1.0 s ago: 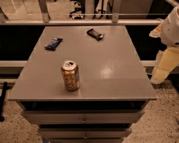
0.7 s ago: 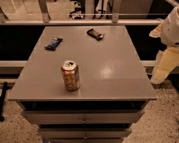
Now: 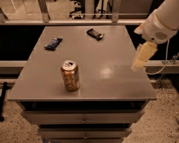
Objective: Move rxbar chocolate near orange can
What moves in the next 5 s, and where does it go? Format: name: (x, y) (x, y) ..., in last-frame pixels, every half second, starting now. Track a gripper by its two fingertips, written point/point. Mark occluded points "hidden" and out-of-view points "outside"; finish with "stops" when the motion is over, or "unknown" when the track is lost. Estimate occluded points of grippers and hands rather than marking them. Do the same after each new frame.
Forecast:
robot gripper: (134, 70)/(135, 31) (119, 62)/(124, 30) (116, 61)/(123, 31) (105, 56)/(115, 31) (97, 51)/(110, 30) (90, 46)/(106, 28) (85, 42)/(101, 27) (84, 41)/(99, 28) (86, 39)/(99, 29) (90, 37)/(97, 31) (92, 35)/(94, 31)

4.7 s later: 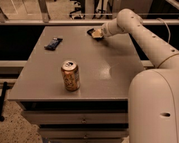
black chocolate rxbar: (95, 34) (93, 34) (94, 37) (96, 43) (98, 48) (97, 56) (95, 64) (93, 71) (93, 75) (93, 77) (93, 77)
robot gripper: (93, 36)/(96, 32) (91, 35)/(94, 31) (93, 39)/(95, 34) (95, 45)/(97, 38) (98, 51)/(100, 43) (97, 59)/(97, 50) (96, 67)/(94, 58) (95, 74)/(91, 64) (94, 76)/(89, 67) (97, 78)/(90, 65) (107, 77)/(98, 56)

